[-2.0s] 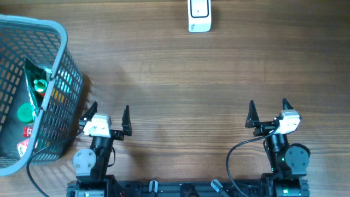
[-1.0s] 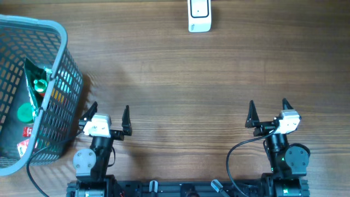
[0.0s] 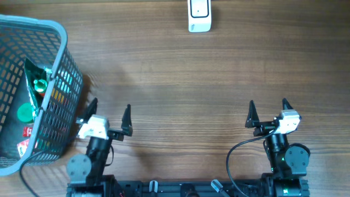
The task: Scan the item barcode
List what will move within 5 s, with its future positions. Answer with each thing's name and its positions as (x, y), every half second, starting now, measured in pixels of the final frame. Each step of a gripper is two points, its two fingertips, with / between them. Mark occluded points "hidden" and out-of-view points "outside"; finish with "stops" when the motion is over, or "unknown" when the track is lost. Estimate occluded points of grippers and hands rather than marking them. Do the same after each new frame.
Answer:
green 3M glove packet: (34, 85) (34, 85) hidden (34, 85) (33, 84) (26, 85) (15, 86) (32, 44) (113, 59) (148, 98) (152, 101)
robot's left gripper: (97, 100)/(128, 106) (82, 82)/(116, 84) (54, 71)/(88, 56) outside/(10, 105) (34, 130)/(49, 105) (46, 119)/(46, 118) (6, 78)/(6, 78) (26, 38)/(26, 38) (130, 71)/(130, 71) (150, 115)/(150, 115) (149, 123)/(170, 114)

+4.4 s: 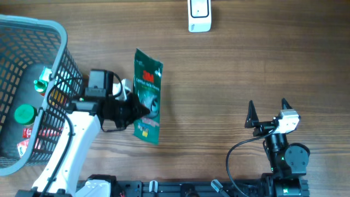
green 3M glove packet: (148, 97) (151, 100) (155, 104) (157, 107) stops
red sauce bottle with yellow label and green cap: (51, 93) (51, 93) (51, 93) (51, 93) (51, 93) (51, 93) (51, 94) (40, 71) (79, 48) (176, 64) (185, 82)
robot's left gripper: (148, 111)/(148, 111) (150, 122)/(164, 115) (149, 99)/(174, 94) (122, 68)/(155, 66) (44, 51)/(76, 29) (26, 97)/(35, 68) (44, 102)/(51, 84) (38, 84)/(41, 73) (34, 52)/(38, 41) (162, 62)/(173, 58) (189, 90)/(201, 92)

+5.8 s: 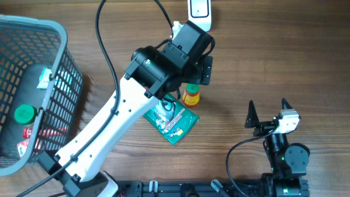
small jar with green lid: (27, 115) (27, 115) (27, 115) hidden hidden (53, 77) (101, 46) hidden hidden hidden (174, 80)
robot's left gripper: (171, 63)/(204, 67) (5, 84)/(19, 48) (27, 125)/(21, 98) (35, 127)/(30, 103) (41, 126)/(38, 112) (13, 86)/(7, 65) (147, 64)/(162, 54) (167, 78)/(182, 77) (167, 81)/(185, 85) (158, 64)/(185, 70) (71, 43)/(106, 31)

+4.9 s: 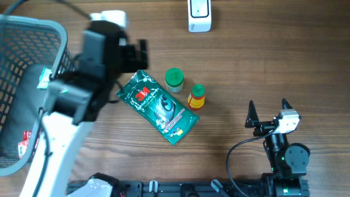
light teal wipes packet: (55, 80) (55, 80) (55, 80) (56, 79) (59, 78) hidden hidden (196, 60) (200, 69) (209, 84) (218, 100)
robot's left gripper: (111, 46)/(145, 45) outside/(17, 30) (41, 99)/(42, 82) (60, 91)/(60, 89) (45, 93)/(47, 67) (64, 92)/(67, 76) (26, 81)/(26, 68) (132, 68)/(141, 60) (230, 84)/(243, 83) (220, 98)/(232, 97) (217, 80)/(236, 79)

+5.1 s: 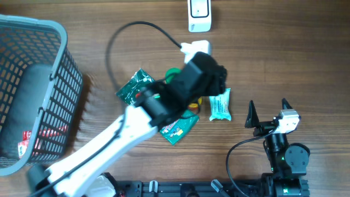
long red stick sachet: (45, 132) (45, 132) (45, 132) hidden (43, 54) (138, 81) (197, 106) (207, 123) stops
robot's left gripper: (204, 72)/(225, 72) (16, 91)/(29, 62) (35, 126)/(34, 107) (54, 128)/(54, 128) (19, 64)/(19, 64) (168, 87)/(168, 87) (205, 115)/(205, 115) (200, 124)/(209, 130) (153, 76)/(174, 82) (1, 75)/(6, 56) (23, 101)/(25, 84)

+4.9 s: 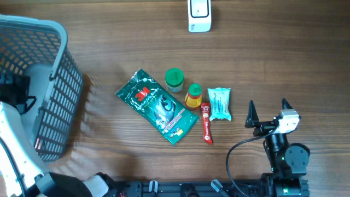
small red and white packet: (30, 148) (30, 148) hidden hidden (25, 131) (35, 88) (73, 39) (176, 74) hidden hidden (178, 123)
robot's left gripper: (21, 99)/(23, 81) (31, 109)/(34, 93) (35, 122)/(39, 108) (30, 152)/(32, 140) (34, 146)/(34, 146) (9, 96)/(9, 96) (85, 41)/(85, 41) (189, 90)/(189, 90) (176, 110)/(176, 110) (167, 115)/(192, 104) (86, 22)/(121, 11)

